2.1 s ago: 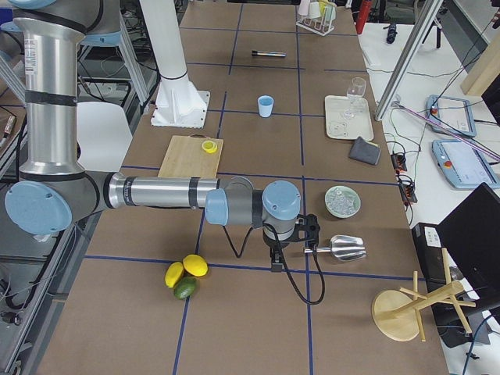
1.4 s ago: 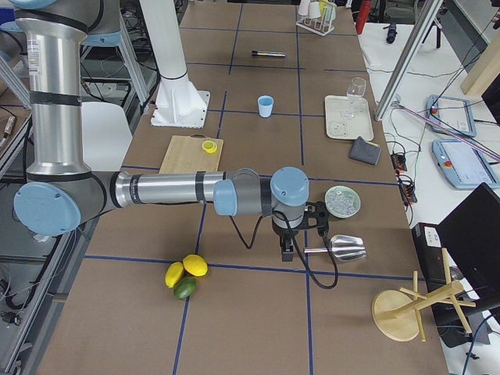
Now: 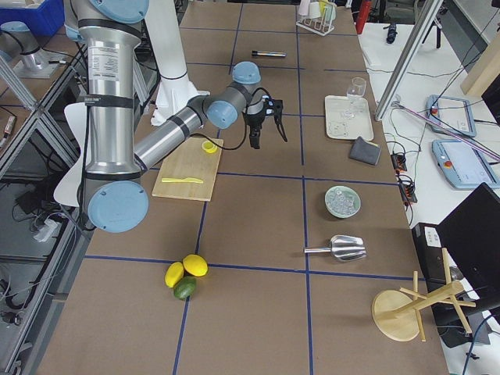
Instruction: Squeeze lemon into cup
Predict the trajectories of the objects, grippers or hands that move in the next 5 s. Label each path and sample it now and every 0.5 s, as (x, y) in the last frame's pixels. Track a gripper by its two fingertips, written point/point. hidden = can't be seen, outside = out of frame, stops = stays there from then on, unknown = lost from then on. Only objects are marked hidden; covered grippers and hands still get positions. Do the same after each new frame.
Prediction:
yellow lemon slice: (209, 145) (209, 145) (209, 145) (210, 146) (211, 147) (211, 147) (212, 147) (213, 145) (215, 142) (219, 138) (232, 121)
robot's right gripper: (255, 128)/(253, 146) (229, 122)/(226, 138) (216, 128)/(213, 142) (215, 137)/(212, 151) (213, 140)/(210, 154) (212, 140)/(210, 154) (212, 143)/(210, 153) (212, 142)/(210, 152) (212, 140)/(210, 148) (219, 138)/(218, 145) (231, 119)/(229, 126)

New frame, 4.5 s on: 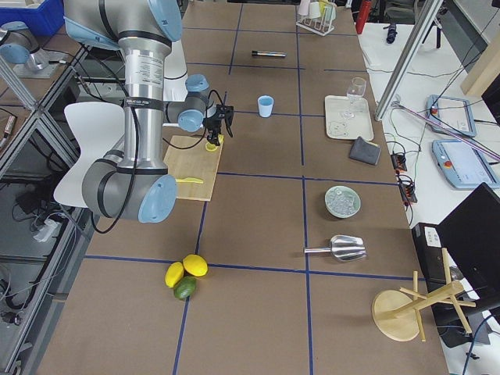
yellow lemon slice: (218, 139) (232, 122) (245, 105) (255, 96) (262, 96) hidden hidden hidden hidden hidden hidden
robot's left gripper: outside/(283, 0) outside/(283, 1) outside/(283, 1) outside/(283, 1) outside/(283, 1) outside/(283, 1) outside/(283, 1) outside/(284, 1) (286, 5)/(283, 11) (280, 21)/(277, 29) (275, 37)/(273, 44)
robot's right gripper: (219, 138)/(217, 146) (230, 121)/(228, 128) (244, 101)/(242, 108) (258, 95)/(256, 102) (264, 95)/(263, 101) (265, 96)/(263, 102) (265, 93)/(263, 103) (266, 90)/(263, 103) (269, 92)/(267, 105) (274, 100)/(273, 114) (287, 108)/(288, 124)

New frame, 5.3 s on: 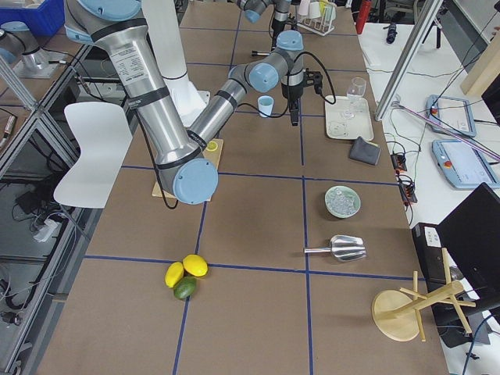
metal muddler with black tip: (269, 54) (269, 54) (269, 53) (271, 51) (273, 49) (277, 43) (289, 33) (303, 27) (310, 25) (309, 27) (308, 29)
robot's left gripper: (272, 44)/(271, 51) (273, 48)/(272, 56) (274, 49)/(273, 57) (273, 51)/(273, 57) (273, 53)/(273, 56) (281, 43)/(281, 45) (301, 23)/(300, 26) (317, 13)/(316, 17) (323, 17)/(321, 20) (323, 11)/(321, 13) (317, 19)/(315, 21)
robot's right gripper: (294, 110)/(295, 126) (299, 119)/(303, 136) (300, 120)/(304, 138) (300, 119)/(304, 137) (300, 119)/(304, 137) (303, 121)/(306, 140) (299, 146)/(302, 167) (285, 182)/(289, 205) (281, 218)/(282, 245) (281, 227)/(282, 255) (285, 242)/(287, 270)

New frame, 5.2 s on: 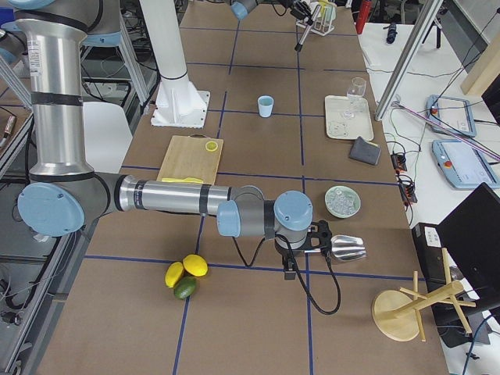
metal muddler with black tip: (307, 30) (292, 40) (283, 49) (278, 55) (274, 62) (273, 65) (270, 72) (268, 79) (266, 84) (266, 87) (266, 90)
robot's left gripper: (313, 22)/(311, 23) (299, 31)/(297, 32) (285, 44)/(284, 46) (282, 46)/(280, 48) (278, 53)/(276, 55) (276, 58)/(274, 61) (276, 65)/(274, 68) (273, 71)/(271, 74) (270, 76)/(268, 79) (270, 80)/(268, 83) (270, 82)/(268, 86)

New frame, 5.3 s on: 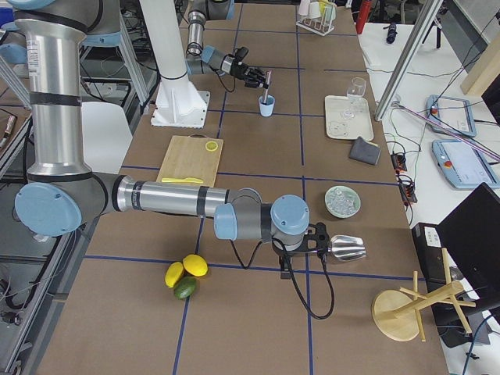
metal muddler with black tip: (266, 91) (266, 83) (266, 74) (270, 64) (275, 53) (279, 44) (282, 35) (279, 32) (275, 30) (272, 31) (271, 36)
robot's left gripper: (270, 83)/(268, 86) (270, 80)/(268, 83) (270, 68)/(268, 71) (273, 49)/(269, 52) (281, 42)/(277, 45) (281, 40)/(277, 43) (287, 30)/(283, 32) (285, 23)/(282, 25) (282, 24)/(278, 27) (277, 28)/(274, 30) (276, 33)/(274, 35)
robot's right gripper: (284, 242)/(284, 270) (284, 241)/(285, 269) (284, 240)/(285, 269) (284, 241)/(285, 269) (284, 241)/(285, 269) (284, 241)/(285, 269) (285, 241)/(286, 269) (287, 237)/(288, 266) (288, 234)/(290, 262) stops

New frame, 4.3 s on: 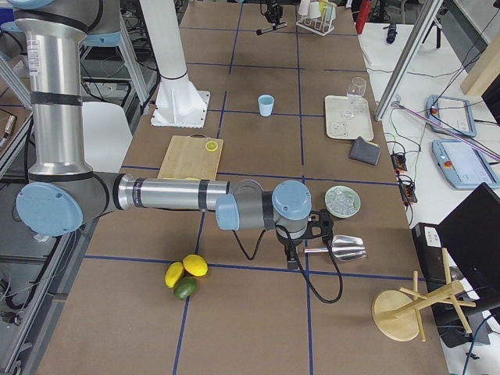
metal muddler with black tip: (272, 29) (271, 34) (270, 39) (269, 44) (269, 51) (269, 55) stops
robot's left gripper: (278, 28)/(275, 29) (277, 31)/(275, 33) (274, 39)/(273, 41) (276, 44)/(276, 47) (275, 53)/(275, 55) (274, 56)/(274, 59) (274, 57)/(273, 59) (274, 53)/(273, 60) (280, 44)/(280, 51) (295, 23)/(293, 30) outside/(301, 5)

